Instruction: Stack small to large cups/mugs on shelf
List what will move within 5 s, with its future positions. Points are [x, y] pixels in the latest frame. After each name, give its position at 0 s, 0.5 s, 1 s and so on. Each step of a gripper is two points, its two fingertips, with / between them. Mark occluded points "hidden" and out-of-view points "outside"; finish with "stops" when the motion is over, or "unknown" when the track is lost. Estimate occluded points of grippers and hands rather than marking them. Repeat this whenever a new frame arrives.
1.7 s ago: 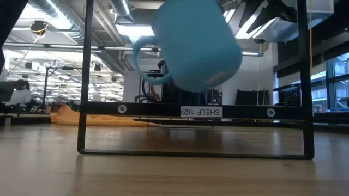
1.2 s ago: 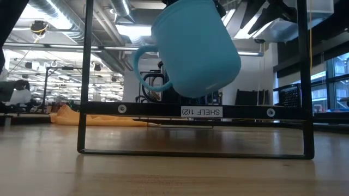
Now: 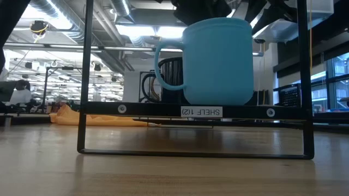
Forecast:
light blue mug: [210, 62] [211, 62] [212, 63] [212, 64] [206, 63] [201, 62] [190, 59] [189, 59] [185, 58] stops
robot's left gripper: [220, 47]/[216, 46] [221, 37]/[219, 36] outside [153, 7]/[153, 0] [136, 29]/[137, 22] [131, 39]/[132, 33] [136, 39]/[137, 33] [139, 41]/[140, 35] [146, 48]/[148, 43] [154, 55]/[156, 51] [164, 67]/[166, 64]
robot's right gripper: [243, 30]/[250, 35] [251, 34]/[258, 38] [254, 46]/[259, 51] [254, 58]/[254, 58] [246, 79]/[246, 79] [240, 72]/[240, 72] [234, 69]/[234, 69] [233, 68]/[233, 68] [226, 67]/[226, 67] [225, 76]/[225, 76] [218, 67]/[219, 67]

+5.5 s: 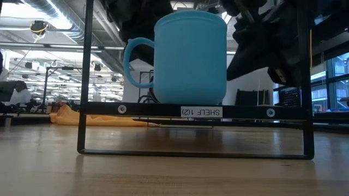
robot's left gripper: [164, 70]/[166, 66] [169, 26]/[170, 20] outside outside outside outside outside outside outside outside outside
robot's right gripper: [226, 79]/[226, 79] [201, 47]/[201, 47] outside outside outside outside outside outside outside outside outside

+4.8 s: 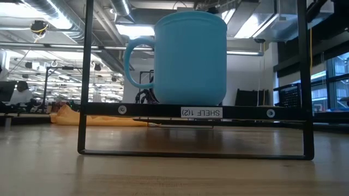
robot's left gripper: outside outside outside outside [93, 18]/[92, 14] [97, 54]/[97, 51] stops
robot's right gripper: outside outside outside outside outside [284, 24]/[283, 26] [288, 56]/[287, 58] [293, 71]/[293, 72] stops

